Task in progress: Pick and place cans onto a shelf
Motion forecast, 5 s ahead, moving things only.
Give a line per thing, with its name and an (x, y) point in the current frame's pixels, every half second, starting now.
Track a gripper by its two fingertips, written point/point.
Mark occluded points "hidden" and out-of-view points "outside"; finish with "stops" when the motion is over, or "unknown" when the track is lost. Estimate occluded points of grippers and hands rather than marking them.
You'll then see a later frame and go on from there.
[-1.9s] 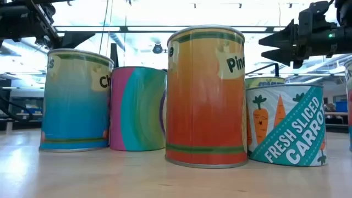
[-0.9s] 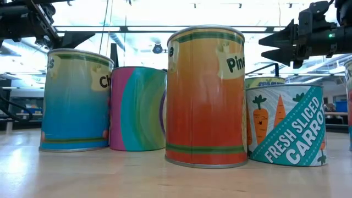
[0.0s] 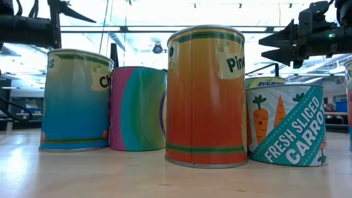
robot's left gripper: (97, 53)/(96, 22) (100, 31)/outside outside (99, 1)/outside (104, 3)/outside outside outside outside outside outside outside
robot's right gripper: (257, 43)/(261, 55) (261, 23)/(260, 48) outside/(242, 24) outside/(222, 15) outside/(216, 8) outside outside outside outside outside outside

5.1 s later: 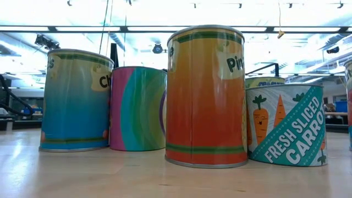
robot's left gripper: outside outside outside outside (182, 52)/(200, 34) (168, 93)/(179, 89) (171, 95)/(184, 89) (193, 91)/(206, 85) (170, 97)/(178, 100) (160, 99)/(168, 101) (146, 98)/(151, 100)

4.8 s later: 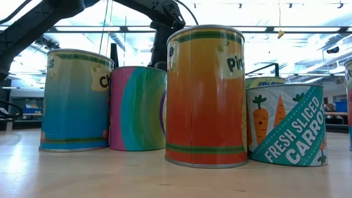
robot's left gripper: (151, 99)/(158, 101) (139, 97)/(141, 98) (141, 97)/(141, 95) (142, 96)/(142, 95) (145, 75)/(143, 65) (151, 81)/(146, 76) (150, 91)/(145, 90) (145, 90)/(141, 90) (143, 91)/(142, 90) (149, 88)/(141, 85) (150, 92)/(146, 89)

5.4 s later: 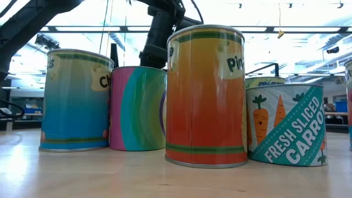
robot's left gripper: (142, 92)/(143, 92) (140, 87)/(146, 84) (167, 50)/(170, 35) (154, 76)/(150, 60) (133, 52)/(123, 17) (124, 36)/(117, 1) (139, 15)/outside outside outside stops
robot's right gripper: outside outside outside outside outside outside outside/(320, 29) outside/(348, 55) outside outside outside/(338, 99)

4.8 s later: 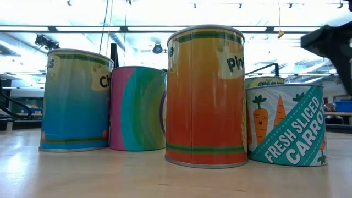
blue and cream cherries can: hidden hidden (278, 34) (215, 15) hidden hidden hidden hidden hidden hidden hidden
robot's right gripper: outside/(351, 98) outside/(347, 99) (247, 16)/(240, 37) (193, 25)/(198, 37) (171, 62)/(173, 68) (152, 82)/(156, 88) (156, 63)/(160, 72) (171, 85)/(176, 90) (160, 80)/(165, 85) (176, 55)/(179, 68) (199, 87)/(199, 96)

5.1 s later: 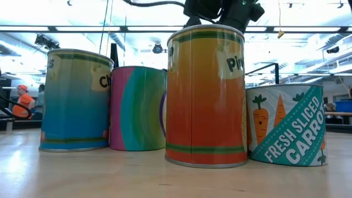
green and red can: hidden hidden hidden (164, 55) (166, 75) (167, 40) (180, 5) (181, 0) (176, 7) (180, 23) (169, 57)
robot's left gripper: outside outside outside outside outside outside (145, 11)/outside (157, 2)/outside outside outside (142, 2)/outside
robot's right gripper: (198, 95)/(199, 102) (198, 109)/(200, 110) (199, 112)/(199, 115) (164, 44)/(168, 57) (163, 66)/(169, 75) (168, 25)/(170, 40) outside outside outside (185, 12)/(188, 23) (175, 53)/(179, 62)

